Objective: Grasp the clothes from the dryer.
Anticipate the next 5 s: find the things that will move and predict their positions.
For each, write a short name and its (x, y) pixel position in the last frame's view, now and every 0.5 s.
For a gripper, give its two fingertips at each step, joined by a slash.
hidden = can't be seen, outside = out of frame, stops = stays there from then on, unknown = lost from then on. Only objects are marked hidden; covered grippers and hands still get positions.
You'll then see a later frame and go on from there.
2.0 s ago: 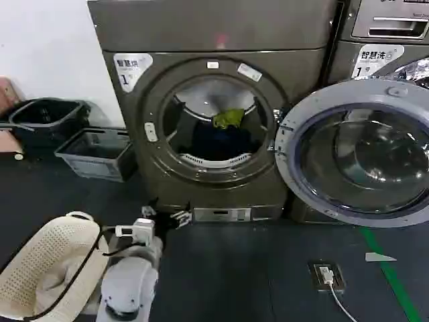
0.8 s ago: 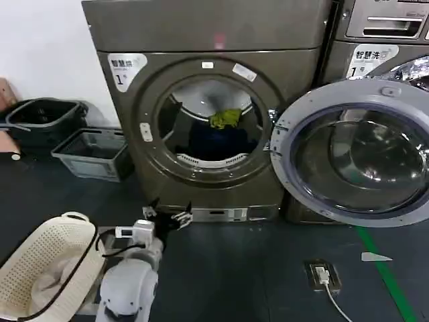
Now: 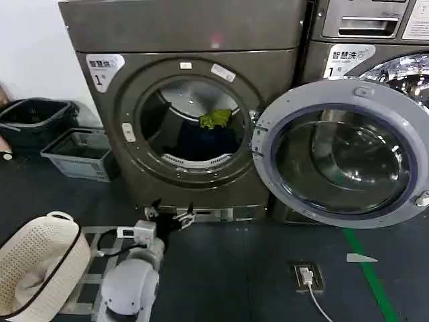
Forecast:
dark navy garment: (206, 142) (198, 143) (194, 143) (194, 144) (194, 149) (193, 154) (194, 160) (194, 166) (194, 173) (194, 183) (192, 195)

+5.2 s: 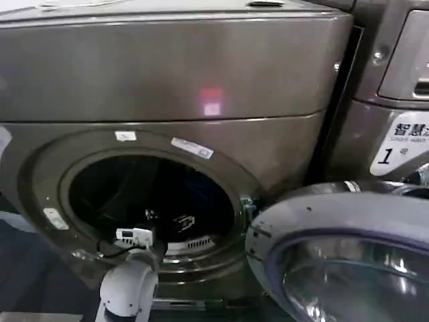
dark navy garment: (192, 200) (192, 204) (192, 208) (192, 210) stops
robot's left gripper: (166, 201)/(191, 204) (168, 200)/(192, 203) (176, 187)/(197, 189) (180, 178)/(200, 180) (190, 158)/(205, 170) (201, 172)/(201, 191) (197, 186)/(194, 205) (195, 199)/(193, 217) (197, 208)/(196, 226) (199, 219)/(199, 219) (202, 220)/(202, 220)

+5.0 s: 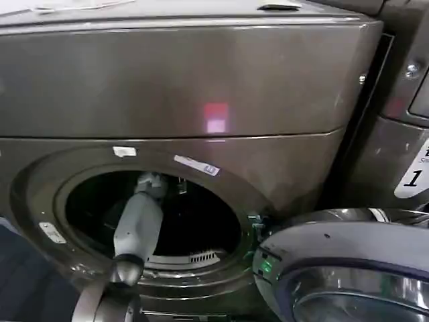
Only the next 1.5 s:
robot's left gripper: (202, 220)/(202, 220) (217, 191)/(217, 191) (211, 150)/(211, 150) (197, 140)/(197, 140)

